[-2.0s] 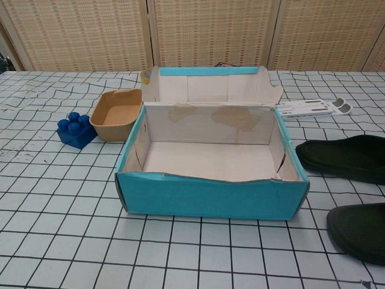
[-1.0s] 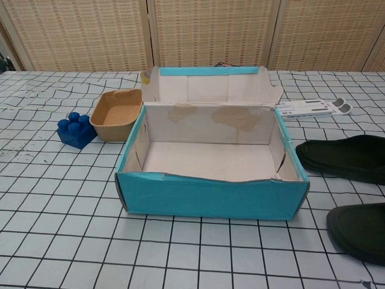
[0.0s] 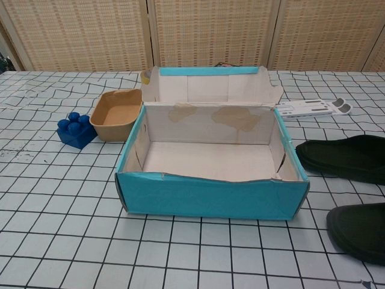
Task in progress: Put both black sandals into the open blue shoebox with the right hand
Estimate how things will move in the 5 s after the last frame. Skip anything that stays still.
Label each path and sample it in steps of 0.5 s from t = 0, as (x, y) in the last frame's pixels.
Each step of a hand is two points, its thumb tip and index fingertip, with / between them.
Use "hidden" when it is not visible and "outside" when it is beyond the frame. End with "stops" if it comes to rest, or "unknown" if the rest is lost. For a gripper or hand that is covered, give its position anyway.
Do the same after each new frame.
black sandal: (370, 234) (370, 234) (370, 234) (370, 233) (369, 223) (368, 180) (357, 124) (302, 122) (229, 117) (233, 160) (224, 163)
right robot hand: outside outside outside outside outside outside outside (350, 132)/(317, 75) (263, 129)/(248, 81) (250, 167)/(239, 131) (239, 170)/(229, 135)

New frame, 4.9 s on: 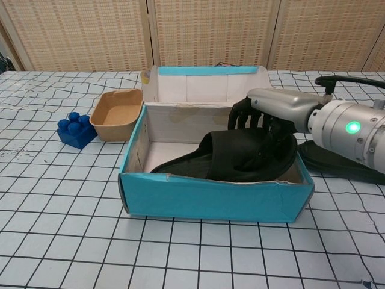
black sandal: (226, 161) (215, 170) (220, 175) (227, 176) stops
black sandal: (355, 159) (355, 159) (355, 159) (355, 159) (355, 159) (355, 159) (355, 159) (355, 159) (358, 157) (343, 127) (261, 90)
right robot hand: (241, 168)/(230, 132) (233, 179)/(223, 143) (239, 177)/(218, 116) (243, 173)/(223, 111) (253, 163)/(229, 97) (300, 114)/(275, 88) (354, 114)/(384, 84) (357, 126)/(384, 105) (381, 175)/(356, 139) (370, 149)/(349, 107) (297, 117)/(264, 63)

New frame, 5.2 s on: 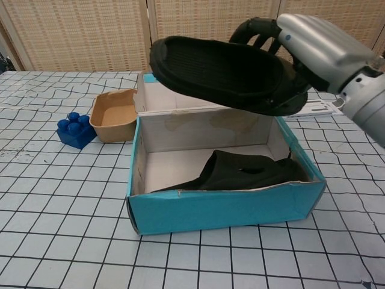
blue shoebox: (219, 157) (219, 157) (218, 155) (222, 154) (222, 157) (228, 160) (235, 160) (239, 157) (245, 154) (250, 152) (253, 149)
black sandal: (228, 176) (228, 176) (228, 176) (232, 177) (229, 185) (233, 191) (242, 192) (249, 187) (257, 182) (259, 183) (260, 179)
black sandal: (229, 76) (183, 92) (193, 122) (206, 129) (209, 139) (215, 146) (222, 147) (224, 139) (230, 132) (236, 132) (239, 128)
right robot hand: (268, 105)/(230, 46) (208, 117)/(180, 64) (212, 143)/(186, 98) (223, 150)/(196, 107) (227, 158)/(200, 116) (234, 165)/(205, 122) (243, 165)/(209, 115) (248, 159)/(209, 96) (255, 153)/(215, 87) (260, 152)/(220, 88) (263, 149)/(224, 84)

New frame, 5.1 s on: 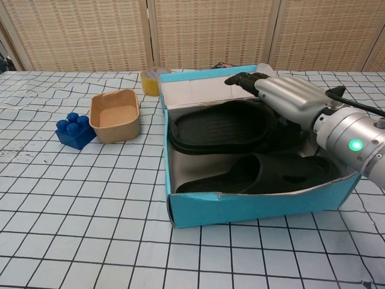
blue shoebox: (254, 149) (241, 141) (240, 141) (239, 144) (239, 144) (239, 144) (243, 145) (259, 147) (255, 156) stops
black sandal: (260, 178) (244, 167) (244, 165) (242, 167) (242, 167) (242, 168) (244, 170) (256, 172) (261, 180) (264, 182) (264, 182)
black sandal: (239, 128) (234, 123) (236, 119) (232, 121) (232, 121) (231, 125) (235, 138) (251, 148) (246, 147) stops
right robot hand: (263, 149)/(225, 82) (247, 148)/(222, 95) (250, 145)/(227, 88) (240, 152)/(218, 86) (215, 130)/(197, 79) (205, 124)/(189, 113) (211, 145)/(199, 136) (223, 155)/(213, 145) (224, 140)/(213, 133) (269, 100)/(259, 93) outside

